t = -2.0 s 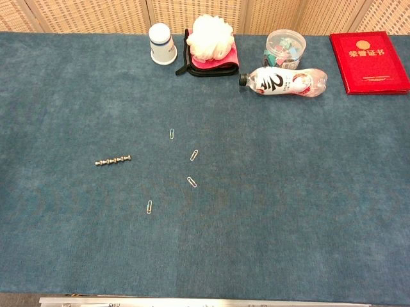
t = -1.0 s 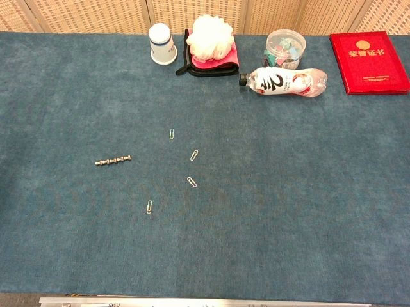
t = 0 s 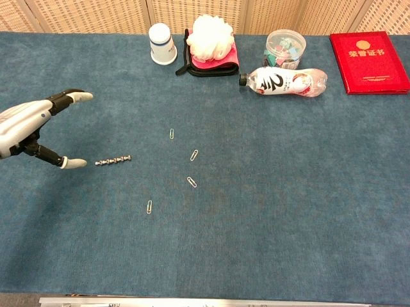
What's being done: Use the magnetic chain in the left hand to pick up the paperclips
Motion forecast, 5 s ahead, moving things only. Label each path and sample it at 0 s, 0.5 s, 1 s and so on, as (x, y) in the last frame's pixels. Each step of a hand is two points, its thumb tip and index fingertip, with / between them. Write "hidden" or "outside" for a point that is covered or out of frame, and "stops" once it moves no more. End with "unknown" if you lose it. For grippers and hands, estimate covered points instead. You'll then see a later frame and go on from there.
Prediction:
left robot hand: (86, 163)/(92, 97) (102, 172)/(110, 114) (103, 166)/(108, 111) (105, 166)/(109, 111) (104, 167)/(108, 114) (100, 161)/(104, 109) (99, 155)/(102, 102) (102, 171)/(111, 135) (110, 161)/(113, 145) (101, 155)/(106, 144) (97, 151)/(103, 138)

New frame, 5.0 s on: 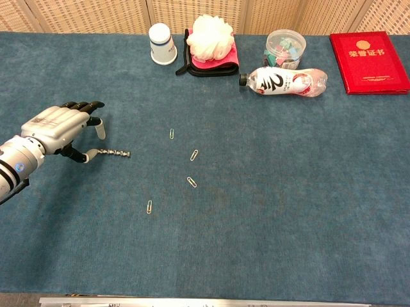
silver magnetic chain: (113, 153) (113, 153) (113, 153) (113, 153) (113, 154) (112, 153) (109, 150) (106, 148) (102, 142) (105, 147) (105, 167)
left robot hand: (97, 151)/(103, 138) (97, 153)/(105, 139) (104, 156)/(108, 146) (108, 157)/(112, 148) (108, 156)/(110, 149) (107, 157)/(106, 151) (105, 156)/(101, 151) (102, 154)/(97, 149) (98, 149)/(92, 142) (99, 153)/(95, 146) (98, 172)/(94, 164)

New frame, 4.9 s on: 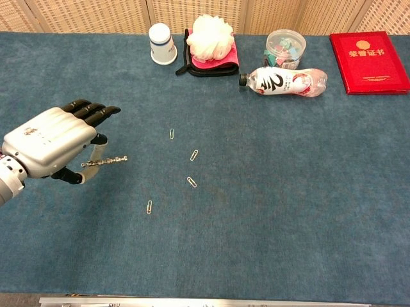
silver magnetic chain: (104, 162) (106, 185) (123, 205) (132, 209) (136, 209) (132, 206) (131, 205) (138, 195) (148, 187) (161, 184) (170, 184)
yellow paperclip: (149, 207) (149, 207) (149, 207) (149, 207) (149, 206) (148, 205) (149, 201) (156, 191) (166, 184) (177, 182) (184, 182)
left robot hand: (97, 167)/(94, 159) (99, 191)/(95, 184) (116, 210)/(112, 203) (125, 215)/(122, 207) (130, 214)/(127, 207) (126, 211)/(122, 204) (124, 209)/(121, 202) (132, 199)/(129, 192) (142, 191)/(139, 185) (155, 188)/(152, 182) (164, 188)/(160, 182)

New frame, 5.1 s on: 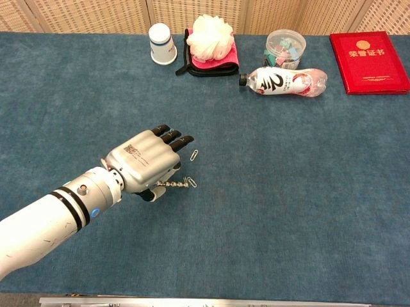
silver magnetic chain: (172, 184) (179, 183) (177, 170) (174, 160) (177, 159) (177, 155) (179, 156) (175, 149) (164, 135) (162, 135) (160, 134)
yellow paperclip: (186, 182) (193, 182) (191, 168) (187, 158) (191, 157) (190, 153) (192, 154) (188, 147) (176, 133) (174, 133) (172, 132)
white paperclip: (192, 182) (192, 182) (190, 168) (187, 158) (190, 157) (190, 154) (191, 155) (188, 148) (176, 134) (173, 134) (172, 132)
white paperclip: (194, 155) (194, 155) (194, 155) (194, 155) (194, 155) (194, 154) (195, 154) (193, 148) (182, 134) (178, 134) (177, 133)
left robot hand: (165, 188)/(161, 182) (172, 187)/(169, 180) (171, 173)/(167, 168) (169, 164)/(165, 157) (173, 162)/(168, 156) (173, 159)/(168, 153) (174, 161)/(170, 154) (171, 153)/(167, 146) (161, 138)/(157, 132) (158, 139)/(154, 132) (156, 138)/(151, 132)

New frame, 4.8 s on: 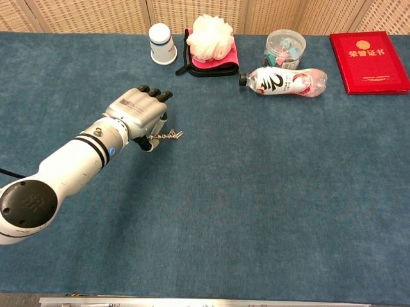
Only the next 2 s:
silver magnetic chain: (163, 136) (156, 131) (122, 134) (104, 157) (94, 186)
yellow paperclip: (174, 134) (169, 129) (137, 130) (119, 153) (113, 192)
white paperclip: (174, 134) (168, 129) (136, 131) (119, 153) (113, 192)
white paperclip: (179, 135) (174, 130) (143, 132) (126, 153) (119, 175)
light green paperclip: (171, 134) (165, 128) (134, 130) (116, 153) (110, 193)
left robot hand: (158, 140)/(154, 134) (152, 135)/(148, 129) (118, 138)/(113, 132) (100, 161)/(95, 155) (91, 166)/(101, 135)

